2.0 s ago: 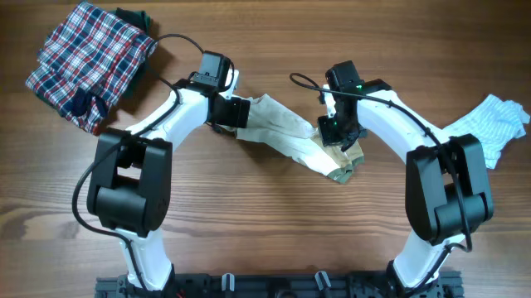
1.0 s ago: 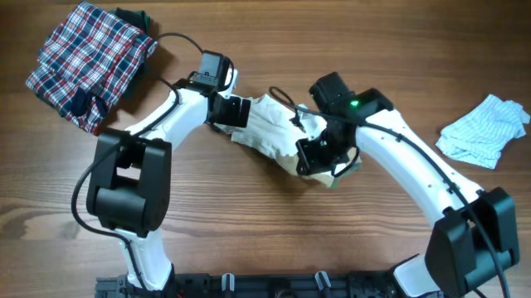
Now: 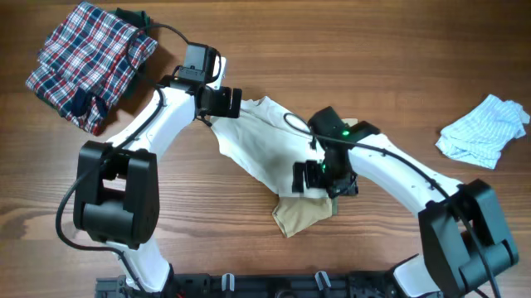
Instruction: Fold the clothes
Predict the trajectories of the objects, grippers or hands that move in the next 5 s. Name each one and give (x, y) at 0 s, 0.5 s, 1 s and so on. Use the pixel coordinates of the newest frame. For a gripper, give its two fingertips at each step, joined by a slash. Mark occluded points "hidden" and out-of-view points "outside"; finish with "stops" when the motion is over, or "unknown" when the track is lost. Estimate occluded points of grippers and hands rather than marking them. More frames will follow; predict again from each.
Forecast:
white shirt with tan sleeves: (287, 157) (287, 157) (290, 154) (304, 138) (312, 132) (319, 127) stops
robot's left gripper: (201, 100)/(237, 105) (201, 101)/(236, 106) (201, 102)/(236, 107) (203, 107)/(238, 112) (238, 113)/(267, 123) (249, 108)/(272, 117) (259, 119)/(260, 119) (254, 127)/(255, 127) (248, 144)/(248, 144) (246, 145)/(248, 146) (244, 106)/(262, 113)
robot's right gripper: (294, 190)/(331, 193) (316, 163)/(317, 163) (317, 151)/(317, 151) (339, 114)/(339, 114) (344, 104)/(344, 104) (344, 104)/(344, 104) (344, 105)/(344, 105) (344, 105)/(344, 105) (344, 105)/(344, 105) (339, 104)/(346, 105) (341, 115)/(375, 124)

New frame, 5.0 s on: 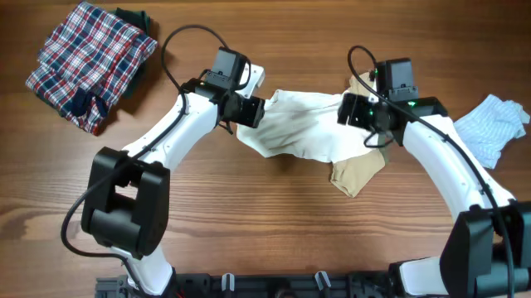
robot's left gripper: (244, 106)/(262, 113) (262, 115)/(264, 116) (264, 114)/(266, 115) (265, 110)/(268, 111) (259, 101)/(262, 102) (257, 107)/(259, 108) (254, 94)/(256, 95) (222, 78)/(228, 79) (214, 81)/(221, 82) (253, 114)/(262, 117) (256, 129)/(265, 132)
robot's right gripper: (341, 115)/(375, 124) (352, 132)/(364, 136) (349, 139)/(354, 141) (347, 144)/(347, 145) (346, 146)/(347, 146) (346, 146)/(347, 146) (345, 154)/(345, 154) (346, 159)/(346, 159) (345, 157)/(346, 157) (320, 140)/(352, 152) (321, 126)/(353, 137)

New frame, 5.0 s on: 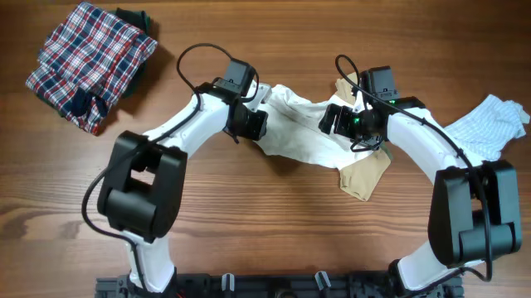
white shirt with tan sleeves: (319, 132) (319, 134) (311, 138) (292, 140) (290, 140) (289, 140) (289, 140) (289, 140) (288, 139) (286, 137) (285, 135)
robot's left gripper: (256, 129)/(265, 132) (259, 149)/(262, 150) (237, 153)/(241, 153) (221, 151)/(228, 152) (204, 128)/(235, 131) (234, 106)/(246, 108) (251, 105)/(256, 106) (248, 100)/(252, 101) (251, 102)/(252, 102) (261, 102)/(263, 102) (251, 96)/(256, 97)
robot's right gripper: (321, 126)/(353, 137) (321, 121)/(353, 132) (341, 114)/(373, 127) (341, 110)/(373, 122) (341, 110)/(373, 122) (331, 104)/(358, 115) (333, 108)/(351, 115) (334, 110)/(348, 116) stops

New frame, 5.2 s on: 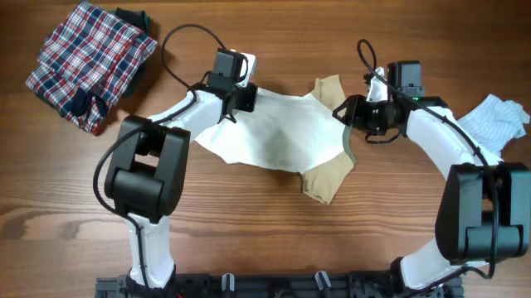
robot's left gripper: (245, 92)/(251, 93) (236, 84)/(251, 87) (215, 84)/(245, 91) (170, 98)/(207, 93) (162, 100)/(197, 90) (164, 93)/(198, 84) (165, 96)/(199, 87) (167, 102)/(201, 93) stops
robot's right gripper: (334, 114)/(348, 119) (339, 117)/(354, 122) (336, 116)/(357, 124) (333, 115)/(360, 124) (334, 93)/(360, 100) (335, 76)/(361, 82) (332, 82)/(359, 89) (332, 83)/(359, 89) (332, 82)/(359, 89) (327, 82)/(355, 88) (326, 85)/(353, 91)

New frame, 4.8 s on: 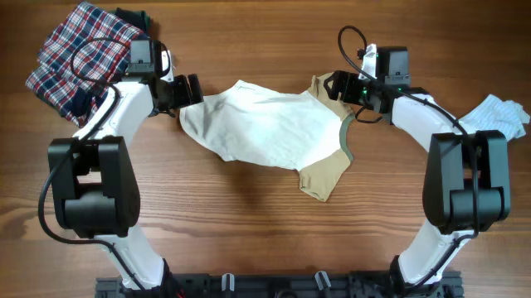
robot's left gripper: (167, 103)/(201, 94) (167, 103)/(201, 94) (167, 103)/(201, 94) (167, 105)/(201, 96) (168, 113)/(201, 104) (168, 116)/(202, 106) (168, 115)/(202, 106) (168, 115)/(202, 106) (168, 109)/(202, 100) stops
robot's right gripper: (326, 83)/(353, 89) (325, 87)/(353, 92) (320, 88)/(348, 93) (320, 88)/(348, 93) (320, 88)/(348, 93) (319, 86)/(348, 91) (320, 86)/(343, 89) (323, 87)/(332, 89) (327, 88)/(328, 88) (329, 84)/(330, 84) (325, 88)/(338, 90)

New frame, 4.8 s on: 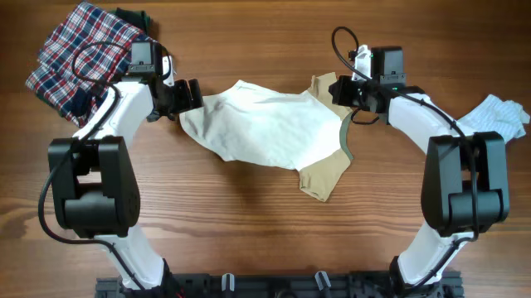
robot's left gripper: (168, 109)/(202, 100) (189, 85)/(219, 84) (216, 72)/(245, 79) (219, 76)/(246, 84) (228, 82)/(255, 91) (232, 83)/(253, 91) (233, 85)/(252, 91) (240, 89)/(249, 92) (245, 90)/(245, 90) (244, 93)/(244, 93) (242, 94)/(242, 94)
robot's right gripper: (330, 89)/(330, 89) (319, 78)/(348, 82) (319, 76)/(348, 79) (320, 76)/(348, 79) (320, 73)/(347, 76) (319, 76)/(346, 79) (318, 83)/(344, 86) (321, 86)/(325, 86) (326, 84)/(326, 84) (322, 87)/(322, 87) (326, 82)/(326, 82)

